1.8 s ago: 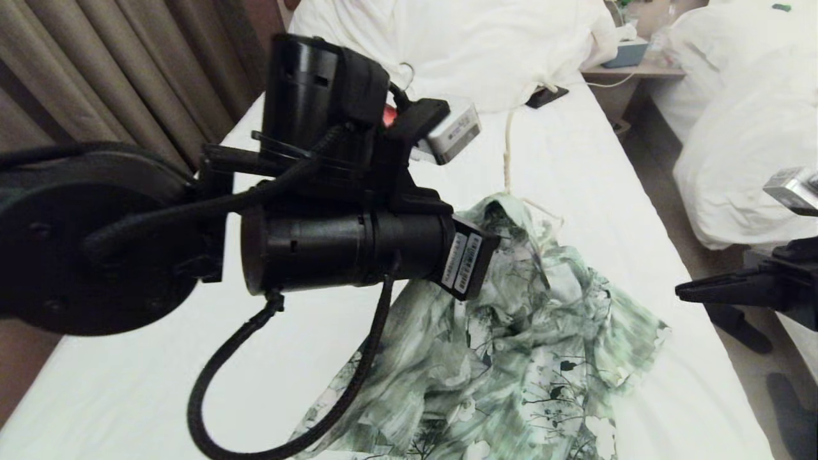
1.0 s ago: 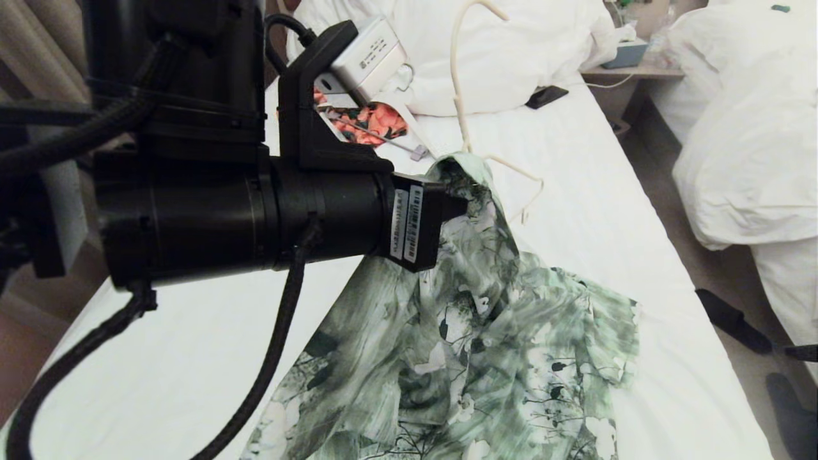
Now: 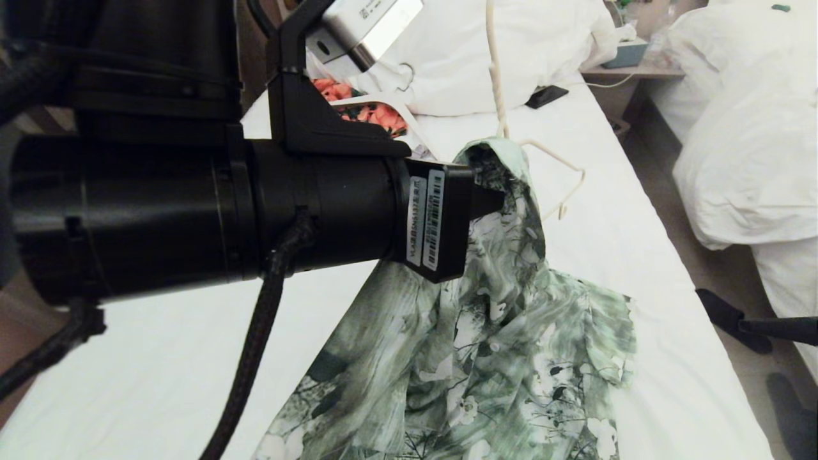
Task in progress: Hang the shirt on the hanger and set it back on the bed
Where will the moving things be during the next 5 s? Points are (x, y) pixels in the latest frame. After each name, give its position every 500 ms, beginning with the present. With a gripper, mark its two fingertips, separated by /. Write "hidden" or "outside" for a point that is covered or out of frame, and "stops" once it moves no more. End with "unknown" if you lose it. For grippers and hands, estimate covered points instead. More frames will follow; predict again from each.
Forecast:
green floral shirt: (470, 339) (497, 333) (513, 331) (520, 327) (522, 323) (523, 319) (521, 320) (523, 324) (532, 326) (538, 342) (542, 363)
cream plastic hanger: (504, 176) (557, 170) (582, 167) (591, 160) (594, 149) (596, 141) (593, 145) (589, 152) (572, 176) (552, 220) (560, 260)
robot's left gripper: (492, 196)/(494, 196) (555, 191)/(557, 192) (573, 195)/(575, 196) (587, 194)/(589, 195) (596, 168)/(606, 169) (594, 172)/(603, 173) (587, 171)/(596, 172) (584, 174)/(593, 175) (568, 177)/(576, 178) (541, 240)/(547, 241) (549, 291)/(555, 294)
robot's right gripper: (732, 321)/(732, 321) (674, 269)/(674, 269) (628, 245)/(628, 246) (584, 249)/(584, 250) (544, 247)/(550, 260) (500, 235)/(518, 268) (500, 263)/(521, 292) (518, 282)/(519, 283) (584, 267)/(584, 268) (598, 263)/(599, 264) (599, 252)/(599, 253)

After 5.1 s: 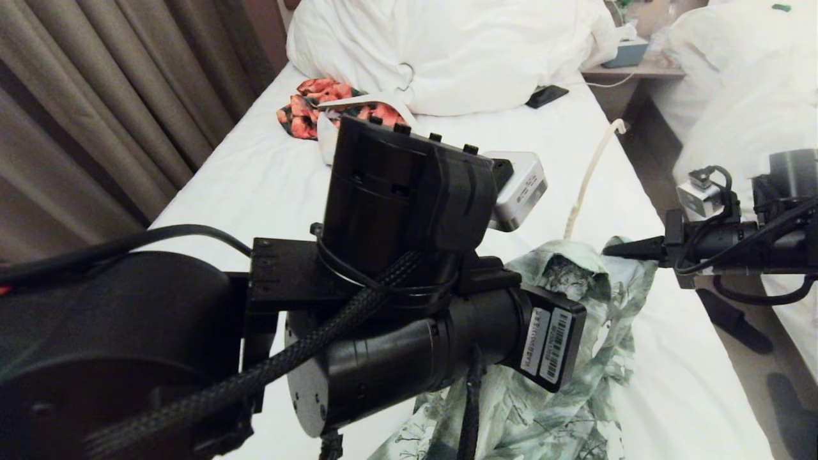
green floral shirt: (542, 365) (547, 361) (550, 353) (551, 344) (543, 340) (550, 349) (556, 358) (566, 358) (580, 360) (569, 355) (557, 350)
cream plastic hanger: (562, 264) (590, 259) (589, 248) (570, 240) (543, 229) (569, 244) (596, 259) (607, 265) (622, 266) (595, 247) (567, 229)
robot's left gripper: (552, 294)/(558, 296) (581, 295)/(588, 298) (585, 280)/(592, 283) (561, 265)/(568, 267) (533, 261)/(539, 263) (539, 281)/(546, 284) (594, 306)/(602, 309) (601, 307)/(609, 309) (620, 304)/(628, 306) (591, 273)/(598, 275) (557, 233)/(564, 233)
robot's right gripper: (598, 250)/(599, 251) (581, 229)/(582, 229) (589, 213)/(589, 213) (603, 230)/(604, 230) (611, 227)/(612, 227) (601, 210)/(601, 210) (576, 196)/(576, 197) (584, 206)/(585, 206) (597, 213)/(597, 213) (621, 240)/(621, 239) (634, 286)/(635, 286)

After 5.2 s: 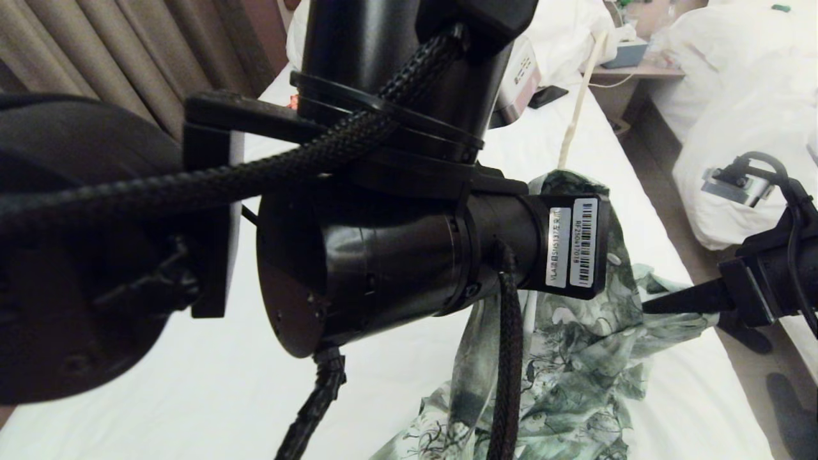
green floral shirt: (552, 348) (543, 349) (538, 349) (537, 348) (539, 349) (540, 350) (536, 353) (529, 358) (522, 366) (521, 360) (521, 354)
cream plastic hanger: (556, 221) (551, 218) (549, 215) (548, 213) (554, 214) (555, 215) (544, 222) (530, 238) (515, 259) (511, 247) (511, 234)
robot's left gripper: (555, 230)/(562, 230) (552, 226)/(559, 227) (546, 221)/(553, 221) (549, 214)/(556, 215) (557, 228)/(565, 229) (558, 228)/(566, 228) (545, 225)/(553, 225) (541, 237)/(549, 236) (523, 281)/(530, 281) (521, 250)/(528, 249) (525, 252)/(533, 251)
robot's right gripper: (637, 305)/(646, 302) (658, 289)/(688, 289) (629, 258)/(668, 273) (610, 244)/(631, 254) (575, 254)/(576, 255) (552, 300)/(553, 300) (551, 346)/(552, 346) (569, 372)/(570, 372) (608, 338)/(609, 338) (578, 308)/(579, 309) (529, 284)/(542, 287)

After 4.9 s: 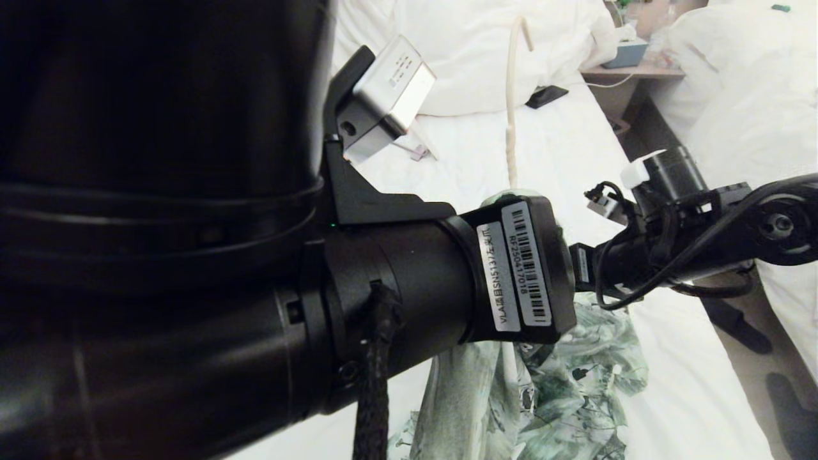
green floral shirt: (521, 354) (521, 353) (519, 351) (516, 349) (521, 348) (529, 351) (546, 348) (563, 344) (575, 326) (581, 308) (607, 284)
cream plastic hanger: (511, 235) (511, 232) (509, 228) (503, 226) (507, 230) (534, 242) (569, 242) (601, 241) (607, 221) (599, 194) (613, 184)
robot's left gripper: (525, 251)/(532, 251) (525, 249)/(532, 248) (523, 246)/(530, 245) (513, 241)/(521, 240) (516, 249)/(523, 248) (541, 274)/(549, 274) (578, 282)/(587, 282) (613, 280)/(624, 281) (615, 260)/(625, 260) (610, 221)/(619, 220) (647, 174)/(659, 171)
robot's right gripper: (544, 286)/(548, 287) (499, 283)/(532, 294) (490, 297)/(518, 306) (529, 289)/(530, 289) (546, 259)/(548, 260) (542, 233)/(543, 233) (532, 214)/(533, 214) (531, 189)/(532, 189) (553, 152)/(554, 152) (593, 132)/(594, 133) (638, 90)/(639, 90)

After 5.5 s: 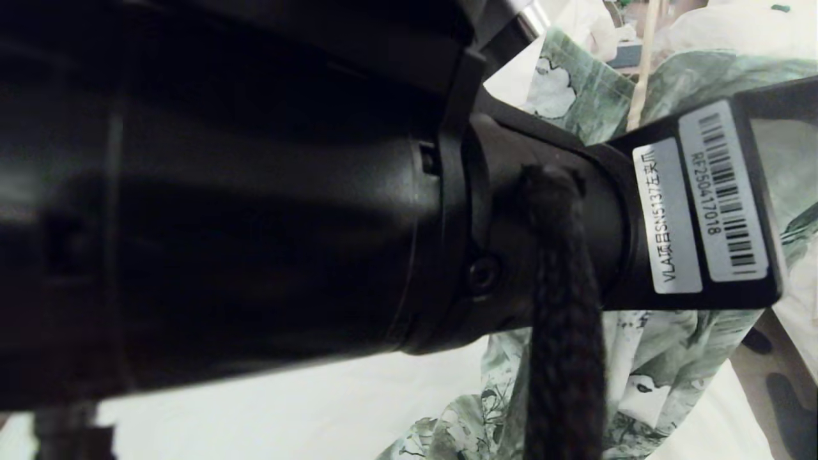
green floral shirt: (633, 262) (640, 271) (649, 276) (658, 281) (663, 272) (665, 272) (663, 273) (657, 271) (634, 289) (605, 317) (596, 319)
cream plastic hanger: (629, 176) (661, 195) (683, 211) (704, 226) (707, 198) (704, 190) (708, 188) (700, 180) (683, 171) (670, 167) (665, 167)
robot's left gripper: (641, 239)/(652, 237) (682, 251)/(693, 250) (700, 257)/(711, 257) (706, 268)/(717, 267) (718, 249)/(730, 248) (726, 228)/(738, 226) (724, 225)/(735, 223) (732, 205)/(744, 203) (707, 194)/(718, 193) (705, 185)/(716, 183) (701, 183)/(713, 180)
robot's right gripper: (736, 88)/(735, 87) (725, 114)/(724, 113) (751, 129)/(749, 127) outside outside outside outside outside outside outside (702, 132)/(702, 132)

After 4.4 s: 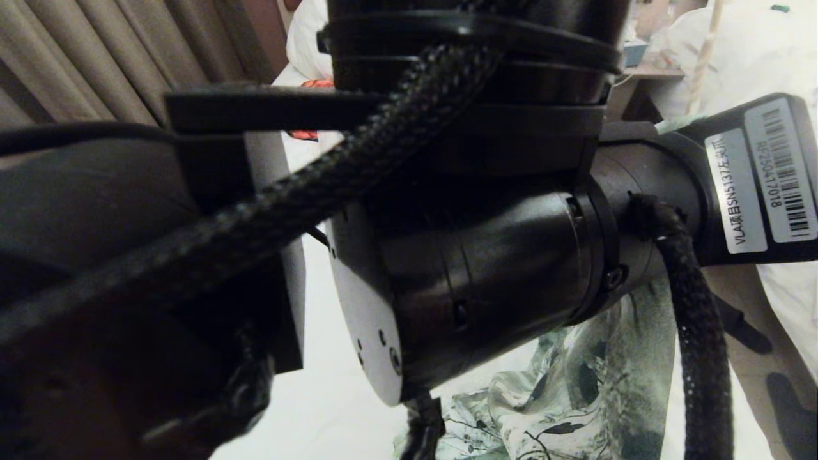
green floral shirt: (607, 317) (598, 319) (591, 317) (586, 317) (581, 317) (580, 311) (580, 307) (583, 303) (601, 287) (613, 273) (603, 256)
cream plastic hanger: (671, 166) (667, 168) (658, 162) (648, 163) (640, 164) (636, 153) (633, 144) (636, 144) (665, 192) (672, 203) (607, 211)
robot's left gripper: (706, 185)/(717, 183) (702, 185)/(714, 183) (696, 180)/(707, 177) (685, 182)/(696, 180) (679, 179)/(690, 177) (671, 171)/(682, 169) (667, 167)/(678, 164) (673, 157)/(684, 154) (714, 221)/(727, 220) (711, 255)/(723, 257) (619, 227)/(626, 228)
robot's right gripper: outside (732, 110)/(731, 110) (681, 158)/(681, 158) (691, 182)/(710, 176) (658, 184)/(698, 160) (647, 194)/(695, 162) (646, 183)/(675, 164) (657, 145)/(658, 145) (633, 104)/(634, 104) (625, 75)/(626, 75) (664, 67)/(665, 67)

